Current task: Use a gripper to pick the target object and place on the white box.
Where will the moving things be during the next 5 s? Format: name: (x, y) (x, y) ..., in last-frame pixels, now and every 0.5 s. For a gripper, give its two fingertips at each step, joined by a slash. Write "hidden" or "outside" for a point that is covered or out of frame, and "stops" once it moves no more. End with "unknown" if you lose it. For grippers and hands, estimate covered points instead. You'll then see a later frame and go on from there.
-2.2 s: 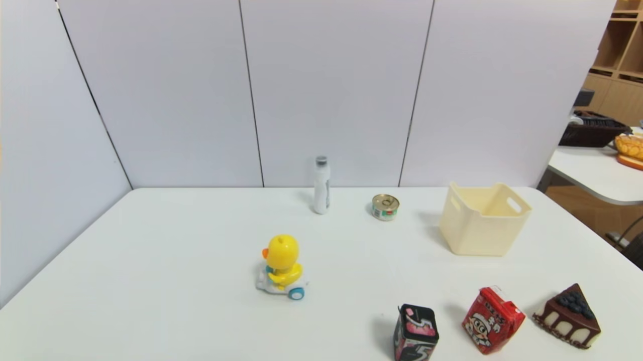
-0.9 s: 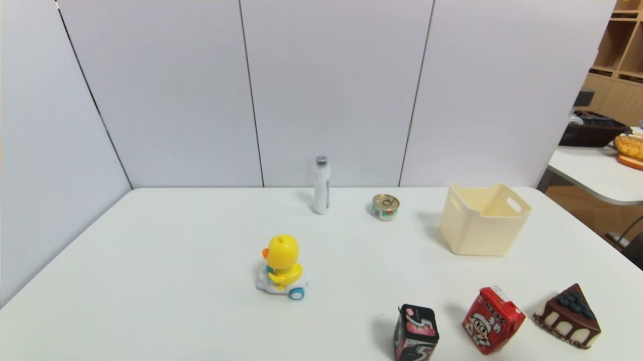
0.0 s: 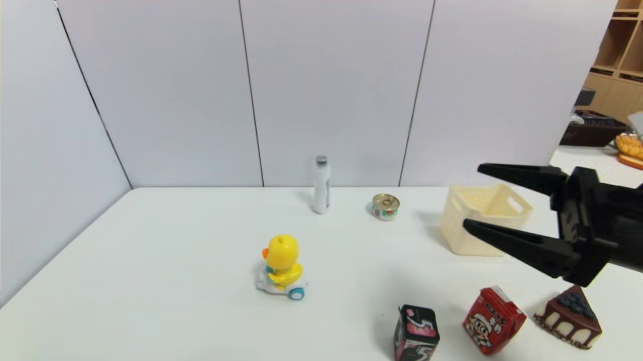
robot's right gripper: (464, 223)/(479, 171) (407, 253)/(422, 204) (350, 273)/(366, 224) (314, 264)/(332, 224) (295, 277)/(313, 237) (284, 285)/(301, 243) (278, 282)/(296, 241) (275, 281)/(293, 241) (267, 279)/(286, 240) (264, 275)/(284, 238) (265, 274)/(284, 238)

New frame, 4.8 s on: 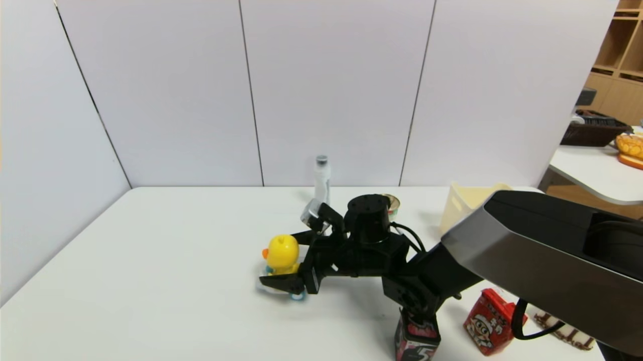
yellow duck toy on scooter: (282, 268) (283, 267) (283, 267) (280, 262) (277, 257) (275, 253) (276, 237) (290, 194) (322, 139) (389, 125) (456, 110)
black and pink gum container: (416, 336) (416, 336) (416, 336) (416, 336) (416, 336) (419, 337) (424, 341) stops
robot's right gripper: (265, 275)/(285, 238) (264, 272)/(284, 236) (263, 270)/(283, 235) (268, 262)/(280, 242) (272, 253)/(277, 245) (273, 252)/(277, 245) (274, 238)/(277, 232) (275, 193)/(280, 186) (315, 138)/(321, 133) (382, 112)/(389, 109) (463, 94)/(472, 91)

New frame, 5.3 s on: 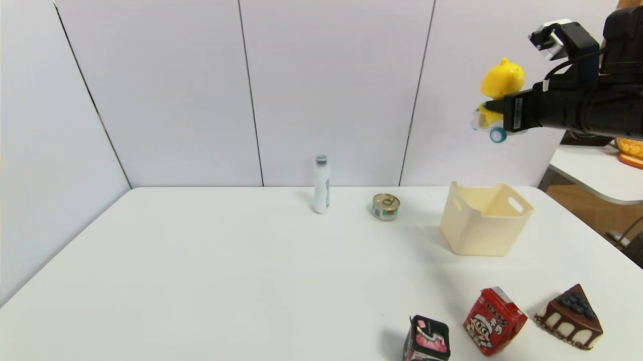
yellow duck toy on scooter: (500, 100) (497, 147) (494, 168) (494, 174) (493, 180) (491, 186) (485, 192) (479, 204) (476, 213) stops
robot's right gripper: (491, 105)/(500, 102) (489, 150)/(498, 148) (486, 169)/(496, 167) (488, 175)/(497, 174) (488, 183)/(497, 182) (483, 186)/(492, 185) (482, 191)/(490, 190) (471, 191)/(499, 188) (468, 165)/(507, 159) (513, 64)/(571, 55) outside

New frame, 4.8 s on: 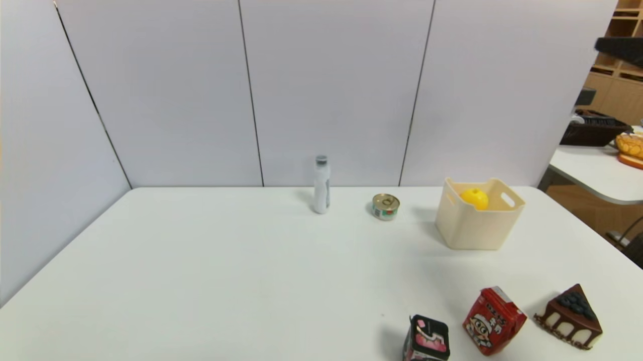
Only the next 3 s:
robot's right gripper: (600, 43)/outside outside outside outside outside stops

